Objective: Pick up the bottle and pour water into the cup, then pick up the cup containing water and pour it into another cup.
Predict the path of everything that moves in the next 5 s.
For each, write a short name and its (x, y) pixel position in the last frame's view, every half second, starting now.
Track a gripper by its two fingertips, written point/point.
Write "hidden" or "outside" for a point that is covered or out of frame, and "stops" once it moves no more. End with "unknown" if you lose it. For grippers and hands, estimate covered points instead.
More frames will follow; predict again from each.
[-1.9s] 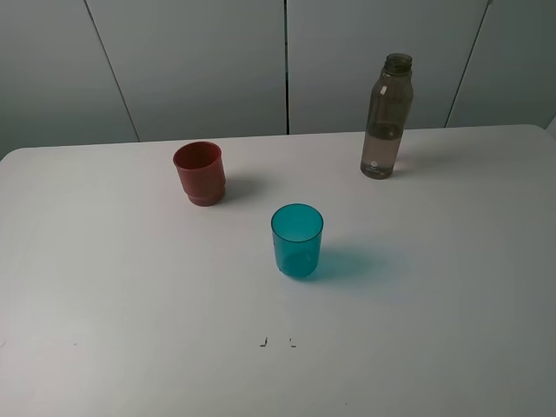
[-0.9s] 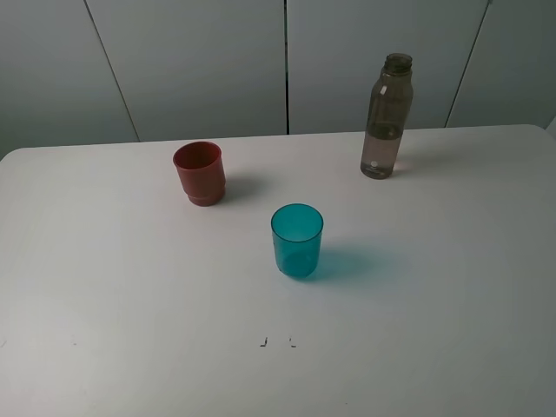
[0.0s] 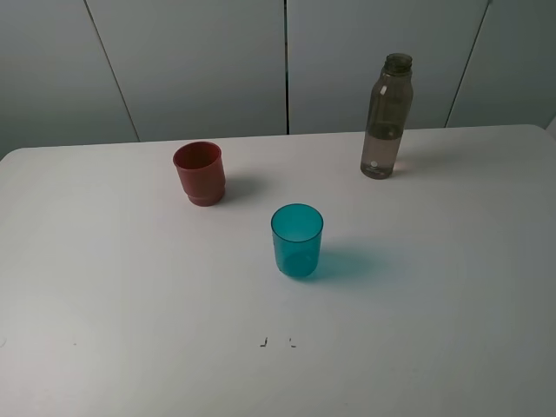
smoky transparent bottle: (387, 117) (387, 117) (387, 117) (387, 117) (387, 117) (387, 117) (387, 117) (387, 117) (389, 117) (386, 117) (380, 99)
black robot gripper: outside outside (460, 139)/(461, 132) (416, 158)/(433, 150) (368, 160)/(406, 153) (364, 142)/(401, 136) (358, 133)/(395, 126) (354, 131)/(391, 124) (358, 130)/(388, 123) (357, 130)/(386, 123) (352, 119)/(383, 105)

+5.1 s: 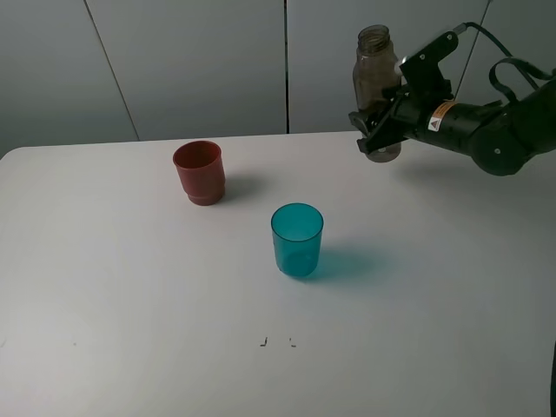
smoky transparent bottle: (379, 96) (373, 121) (357, 138) (350, 139) stops
black robot gripper: (351, 117)/(382, 102) (347, 145)/(376, 122) (336, 159)/(360, 123) (339, 163)/(351, 113) (345, 165)/(347, 110) (350, 165)/(344, 109) (353, 165)/(343, 109) (357, 163)/(344, 111) (362, 161)/(342, 112) (364, 160)/(341, 111) (367, 156)/(340, 111)

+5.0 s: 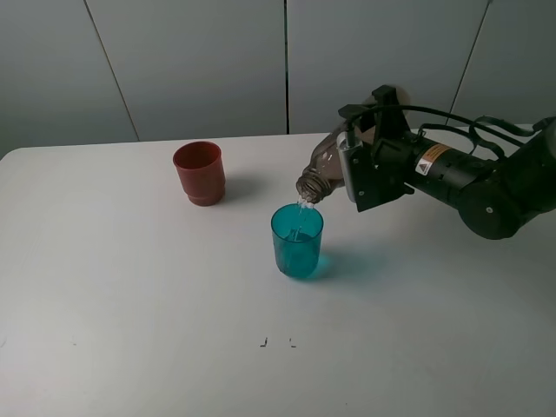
smoky transparent bottle: (353, 142) (353, 142) (353, 141) (353, 141) (348, 143) (347, 147) (369, 124) (421, 92) (406, 102) (403, 115) (402, 120)
black robot gripper: (367, 156)/(340, 111) (367, 156)/(340, 110) (368, 155)/(339, 110) (368, 155)/(338, 110) (361, 158)/(334, 111) (347, 166)/(338, 113) (343, 146)/(369, 121) (381, 110)/(412, 105) (373, 117)/(402, 112) (372, 129)/(401, 122) (371, 134)/(402, 127)

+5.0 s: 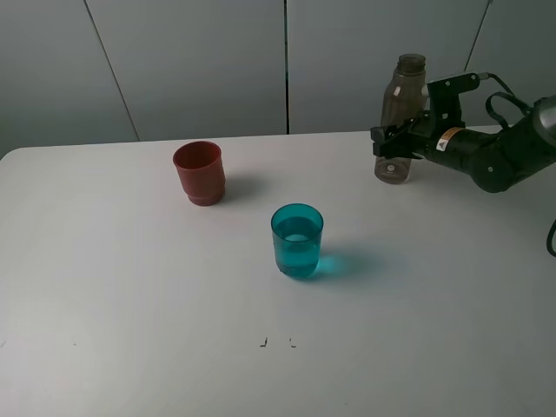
black robot gripper: (372, 133)/(401, 126) (366, 143)/(403, 136) (369, 160)/(408, 152) (372, 195)/(411, 178) (358, 255)/(384, 212) (337, 273)/(352, 217) (310, 259)/(321, 201) (300, 264)/(309, 204) (291, 267)/(302, 208) (280, 257)/(294, 196) (271, 262)/(286, 202)

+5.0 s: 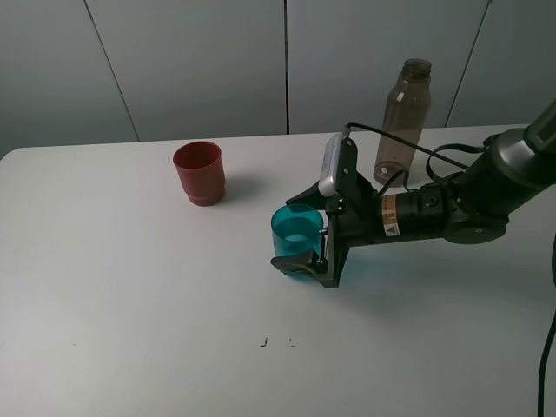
teal transparent cup: (297, 241) (297, 241) (298, 239) (298, 239) (310, 211) (295, 176) (283, 129) (267, 105) (248, 91) (240, 99) (236, 97)
black robot gripper: (271, 262)/(286, 202) (267, 261)/(284, 204) (269, 254)/(289, 207) (269, 252)/(291, 208) (281, 223)/(301, 183) (262, 182)/(291, 149) (250, 127)/(281, 105) (235, 102)/(265, 84) (218, 92)/(247, 73) (209, 105)/(236, 81) (207, 110)/(229, 80)

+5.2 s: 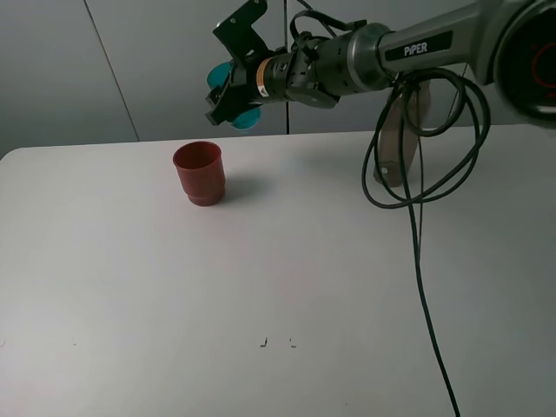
teal transparent cup: (235, 96) (232, 98) (233, 103) (229, 105) (226, 105) (222, 102) (218, 101) (216, 102) (215, 103) (212, 104) (207, 101)
black robot gripper: (206, 111)/(227, 79) (205, 114)/(225, 82) (207, 120)/(225, 86) (207, 126)/(222, 87) (209, 130)/(219, 84) (213, 130)/(216, 77) (216, 130)/(211, 75) (220, 130)/(206, 76) (223, 130)/(202, 78) (224, 128)/(197, 79) (222, 124)/(189, 77)

